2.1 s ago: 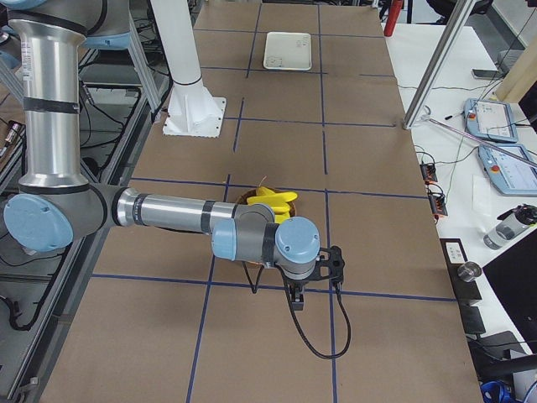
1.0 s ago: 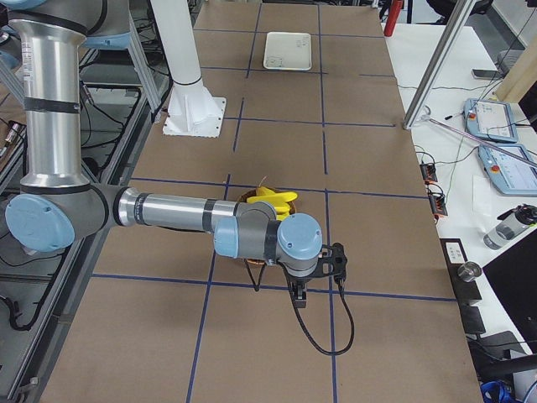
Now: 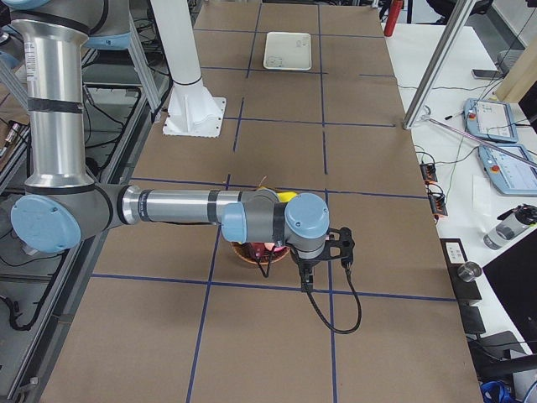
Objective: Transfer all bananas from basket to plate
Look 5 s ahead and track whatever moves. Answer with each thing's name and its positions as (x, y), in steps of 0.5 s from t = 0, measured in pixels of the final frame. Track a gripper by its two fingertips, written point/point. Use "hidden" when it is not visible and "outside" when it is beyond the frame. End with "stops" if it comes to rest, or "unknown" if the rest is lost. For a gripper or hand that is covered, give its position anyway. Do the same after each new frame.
yellow banana: hidden hidden hidden (263, 232) (263, 232) (263, 232) (263, 232) (263, 232) (266, 229) (269, 227) (274, 217)
robot's right gripper: (305, 252)/(306, 284) (303, 244)/(303, 276) (297, 232)/(298, 261) (270, 221)/(271, 249) (255, 214)/(254, 239) (253, 217)/(253, 240) (256, 221)/(256, 241) (257, 223)/(258, 240) (257, 227)/(257, 237) (260, 223)/(260, 235) (270, 211)/(270, 224)

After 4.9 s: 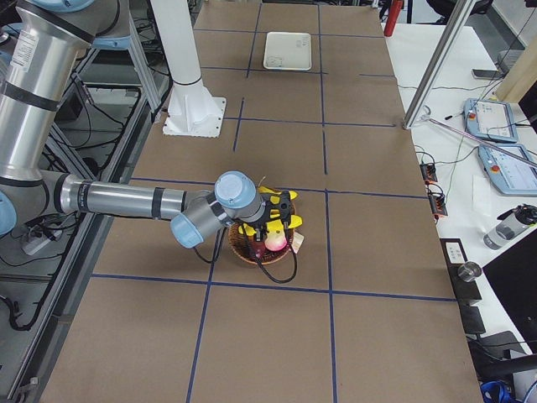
yellow banana: (271, 225) (284, 186) (297, 147) (305, 110) (298, 81) (293, 74) (289, 68) (286, 65) (285, 64) (285, 64) (293, 56)
robot's left gripper: outside outside outside/(310, 1) (316, 23)/(318, 24) (311, 48)/(317, 44) (303, 56)/(311, 49) (293, 64)/(300, 57) (288, 67)/(295, 61) (285, 70)/(290, 64) (286, 70)/(288, 68) (296, 68)/(299, 67)
robot's right gripper: (268, 216)/(268, 229) (293, 174)/(293, 186) (304, 127)/(305, 137) (297, 97)/(297, 106) (288, 75)/(287, 85) (281, 66)/(280, 75) (279, 63)/(279, 72) (277, 61)/(277, 70) (277, 61)/(276, 70) (276, 55)/(276, 73) (276, 50)/(276, 72)

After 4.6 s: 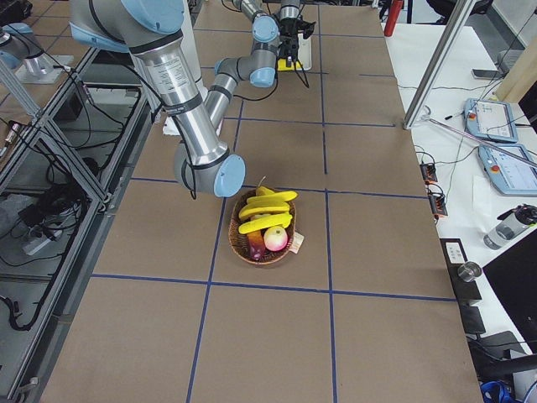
yellow banana: (285, 64) (295, 54) (304, 43) (295, 35) (289, 32) (290, 35) (291, 39) stops
robot's left gripper: (286, 70)/(289, 68) (300, 65)/(304, 64) (308, 47)/(310, 47) (295, 32)/(297, 34) (293, 32)/(294, 35) (295, 34)/(296, 36) (295, 30)/(298, 35) (296, 26)/(300, 31) stops
robot's right gripper: (276, 54)/(276, 74) (277, 50)/(277, 72) (286, 60)/(284, 82) (293, 71)/(290, 93) (294, 74)/(290, 95) (294, 75)/(291, 97) (297, 84)/(294, 105) (290, 119)/(289, 140) (266, 160)/(268, 181) (256, 182)/(257, 202) (252, 195)/(254, 211)

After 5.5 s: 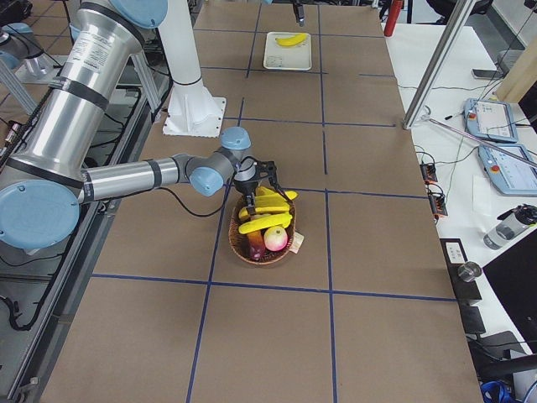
yellow banana: (264, 209) (264, 209) (268, 201) (280, 174) (292, 148) (299, 124) (292, 104) (285, 84) (284, 74) stops
robot's left gripper: (298, 23)/(301, 27) (298, 23)/(301, 27) (298, 23)/(301, 27) (298, 23)/(302, 27) (299, 24)/(302, 27) (306, 26)/(310, 28) (309, 33)/(314, 32) (304, 48)/(310, 44) (291, 63)/(297, 58) (284, 72)/(289, 66) (280, 78)/(285, 73)
robot's right gripper: (252, 200)/(253, 214) (253, 203)/(255, 216) (254, 205)/(255, 214) (259, 186)/(259, 196) (272, 156)/(272, 166) (289, 117)/(289, 126) (277, 91)/(276, 100) (271, 76)/(271, 84) (272, 70)/(272, 78) stops

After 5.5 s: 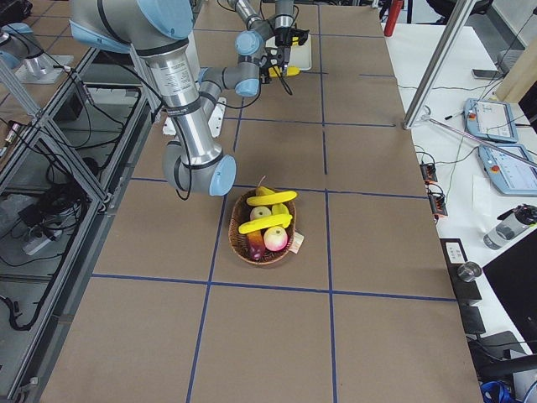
yellow banana: (283, 71) (285, 70) (293, 59) (298, 49) (293, 46) (289, 44) (289, 47) stops
robot's left gripper: (282, 77)/(284, 75) (288, 76)/(290, 74) (304, 67)/(307, 67) (300, 51)/(301, 53) (295, 48)/(296, 50) (293, 46)/(294, 49) (292, 45)/(294, 48) (294, 38)/(297, 45) (292, 33)/(296, 38) stops
robot's right gripper: (270, 69)/(270, 79) (268, 60)/(268, 81) (271, 58)/(271, 78) (275, 61)/(275, 82) (277, 62)/(276, 83) (277, 63)/(276, 84) (278, 63)/(277, 84) (280, 71)/(279, 92) (283, 109)/(282, 130) (271, 146)/(273, 167) (262, 189)/(266, 212)

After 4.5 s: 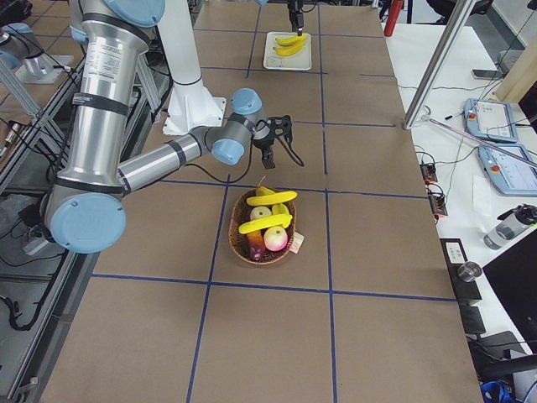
yellow banana: (265, 222) (265, 222) (265, 222) (265, 222) (266, 222) (270, 216) (274, 211) (295, 184) (309, 146) (300, 113) (291, 80)
robot's left gripper: (294, 32)/(299, 37) (294, 34)/(299, 38) (293, 37)/(298, 41) (292, 37)/(298, 42) (292, 37)/(298, 42) (292, 37)/(298, 42) (292, 37)/(298, 42) (292, 37)/(298, 42) (293, 40)/(298, 43) (297, 45)/(302, 46) (301, 52)/(307, 49)
robot's right gripper: (272, 145)/(273, 166) (262, 187)/(266, 210) (259, 213)/(264, 237) (256, 213)/(261, 236) (254, 212)/(259, 235) (254, 216)/(258, 232) (259, 213)/(261, 222) (274, 190)/(275, 200) (306, 133)/(307, 142) (297, 93)/(297, 101) (279, 77)/(279, 85)

